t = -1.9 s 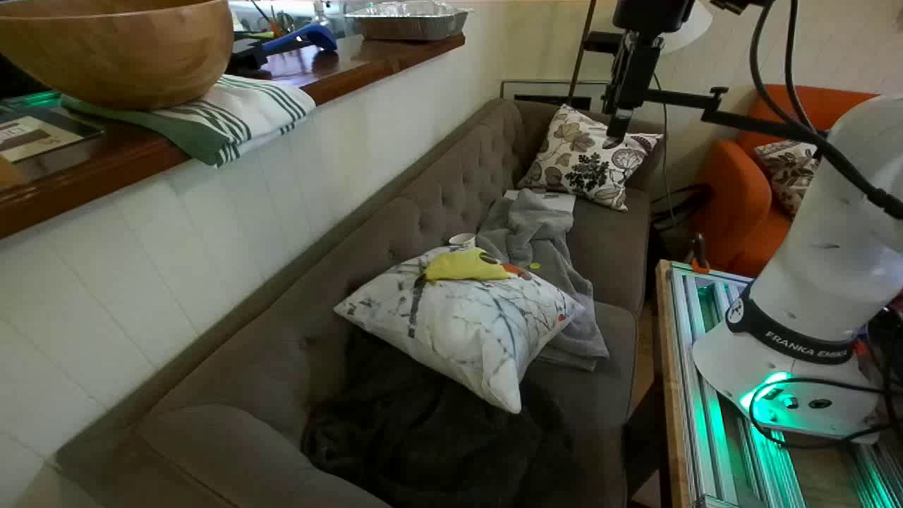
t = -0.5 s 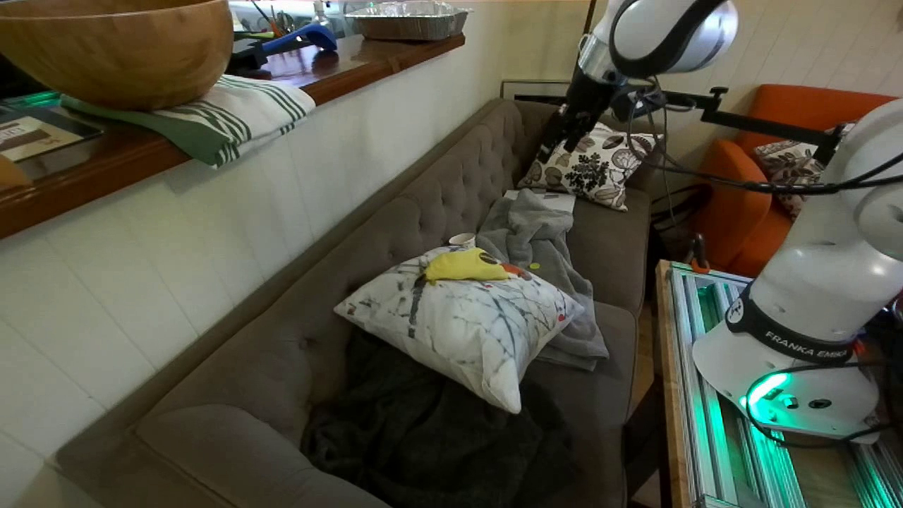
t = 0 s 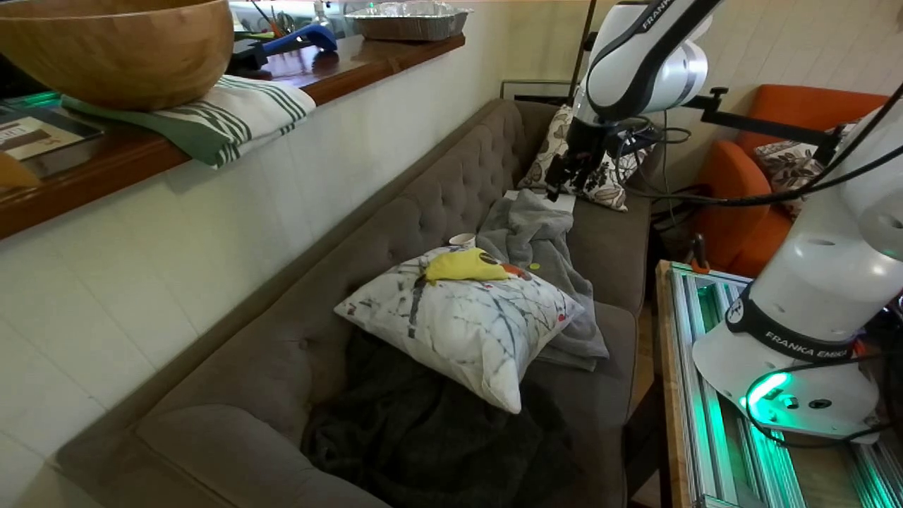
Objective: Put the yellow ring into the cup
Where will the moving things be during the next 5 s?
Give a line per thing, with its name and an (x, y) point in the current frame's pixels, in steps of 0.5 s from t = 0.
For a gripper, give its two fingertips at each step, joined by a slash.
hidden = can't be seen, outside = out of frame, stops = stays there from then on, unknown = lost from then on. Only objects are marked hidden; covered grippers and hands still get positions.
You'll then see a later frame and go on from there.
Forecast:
gripper: (577, 186)/(552, 198) (576, 186)/(551, 197) (575, 203)/(550, 213) (575, 193)/(548, 204) (574, 191)/(545, 200) (570, 214)/(542, 220) (573, 232)/(546, 240) (568, 231)/(542, 238) (555, 244)/(529, 251) (552, 256)/(527, 263) (549, 258)/(525, 266)

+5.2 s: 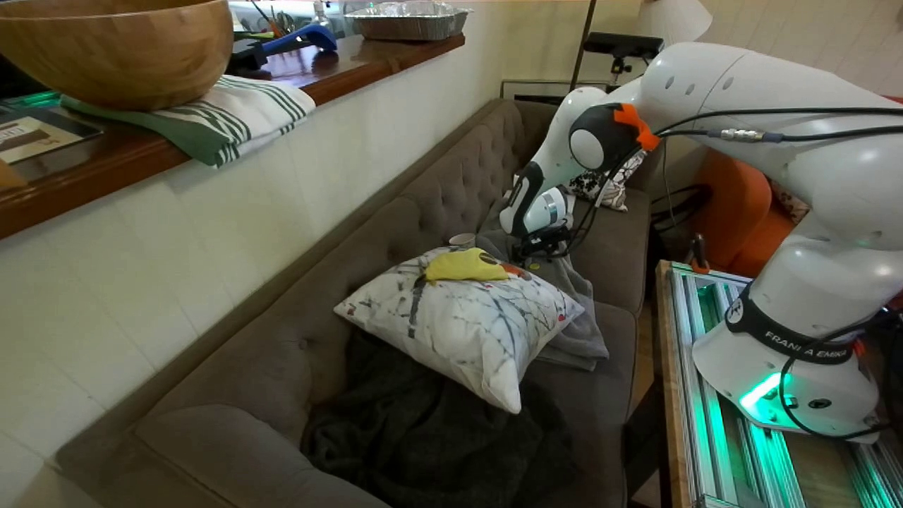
small yellow ring: (535, 265) (534, 267) (534, 268) (533, 268) (532, 267) (531, 267) (529, 262) (526, 255) (498, 228) (478, 218) (478, 227)
gripper: (549, 259)/(525, 267) (546, 261)/(527, 267) (544, 261)/(527, 267) (544, 259)/(525, 265) (539, 260)/(521, 267) (539, 263)/(521, 269) (540, 265)/(528, 269) (535, 257)/(526, 260) (503, 224)/(495, 225) (477, 213)/(469, 213) (484, 228)/(476, 228)

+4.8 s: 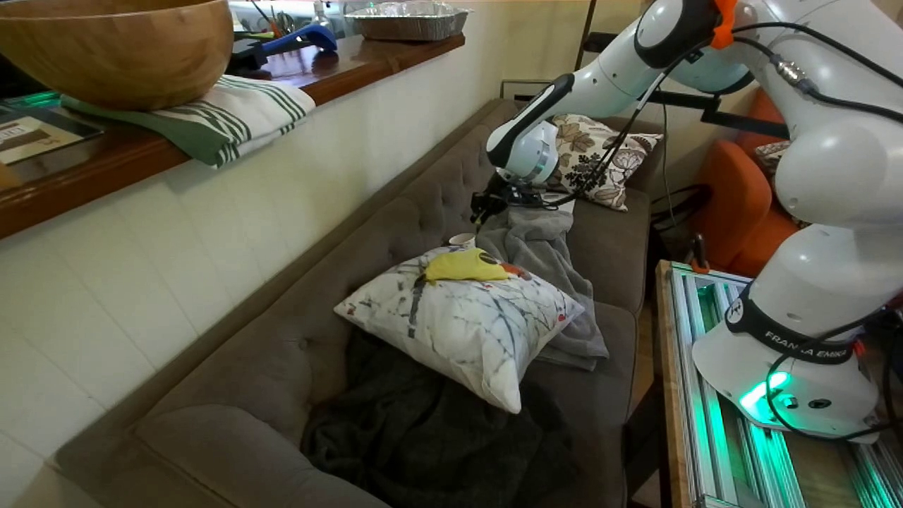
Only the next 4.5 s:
gripper: (481, 222)/(474, 222) (484, 230)/(477, 229) (473, 227)/(465, 226) (466, 231)/(458, 231) (470, 231)/(462, 230) (472, 232)/(459, 231) (477, 230)/(455, 229) (502, 219)/(480, 218) (529, 233)/(509, 233) (537, 239)/(516, 239)

